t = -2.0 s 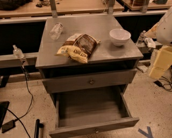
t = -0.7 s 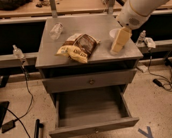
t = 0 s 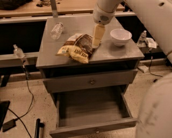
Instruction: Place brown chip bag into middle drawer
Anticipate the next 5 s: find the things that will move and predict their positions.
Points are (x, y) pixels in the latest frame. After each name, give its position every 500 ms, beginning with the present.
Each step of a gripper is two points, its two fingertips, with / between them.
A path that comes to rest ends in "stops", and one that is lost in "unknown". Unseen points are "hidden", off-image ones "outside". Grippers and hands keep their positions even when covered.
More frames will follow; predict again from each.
robot gripper: (95, 47)/(96, 17) (86, 46)/(81, 21) (85, 46)/(75, 22) (83, 46)/(67, 24) (84, 45)/(62, 23) (85, 45)/(60, 23) (86, 47)/(59, 28) (88, 47)/(57, 35) (87, 49)/(58, 41) (86, 51)/(61, 44) (85, 51)/(64, 43)

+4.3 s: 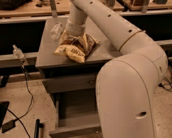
brown chip bag: (77, 47) (77, 47) (77, 47) (77, 47) (75, 45) (74, 40) (75, 30) (76, 20) (81, 19) (82, 28) (84, 30)
robot gripper: (86, 51)/(60, 44) (85, 51)/(63, 43) (84, 51)/(66, 43) (84, 50)/(68, 43) (82, 48)/(67, 41) (80, 44)/(67, 36) (82, 35)/(70, 26) (83, 26)/(73, 16) (86, 26)/(80, 15) (85, 34)/(79, 22) (86, 35)/(80, 24)

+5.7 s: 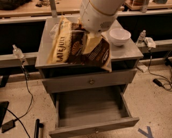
brown chip bag: (81, 45) (78, 60) (82, 68) (87, 85) (83, 102) (81, 108) (80, 110) (86, 107) (90, 106) (93, 106) (95, 105)
robot gripper: (83, 53)/(77, 39) (81, 70)/(76, 54) (84, 77)/(80, 61) (88, 91)/(86, 78) (84, 109)/(83, 97) (82, 114)/(81, 102) (81, 115)/(81, 104) (87, 113)/(87, 102) (91, 112)/(91, 102) (93, 111)/(94, 100) (94, 109)/(98, 98)

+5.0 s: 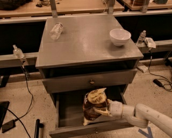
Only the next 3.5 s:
brown chip bag: (95, 105) (100, 99) (103, 99) (105, 103) (104, 105) (102, 105) (100, 103) (96, 105)
robot gripper: (94, 109)/(98, 98) (98, 119)/(105, 94) (101, 124)/(108, 95) (104, 127)/(111, 98) (104, 128)/(110, 99) (103, 128)/(108, 99) (99, 126)/(105, 99) (97, 126)/(102, 99)

